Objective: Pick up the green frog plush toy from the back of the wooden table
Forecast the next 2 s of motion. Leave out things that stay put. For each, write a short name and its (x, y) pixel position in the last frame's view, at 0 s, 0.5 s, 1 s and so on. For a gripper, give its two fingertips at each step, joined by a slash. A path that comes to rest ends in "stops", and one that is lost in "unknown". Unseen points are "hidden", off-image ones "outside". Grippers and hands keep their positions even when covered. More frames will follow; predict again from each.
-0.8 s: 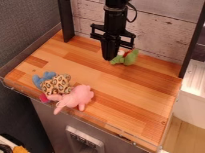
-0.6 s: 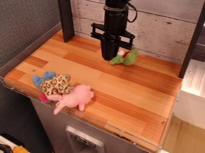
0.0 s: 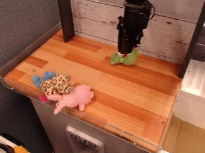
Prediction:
black robot gripper: (122, 52)/(127, 53) (126, 49)/(131, 57) (127, 53)/(135, 65) (124, 54)/(134, 68) (125, 59)/(129, 66)

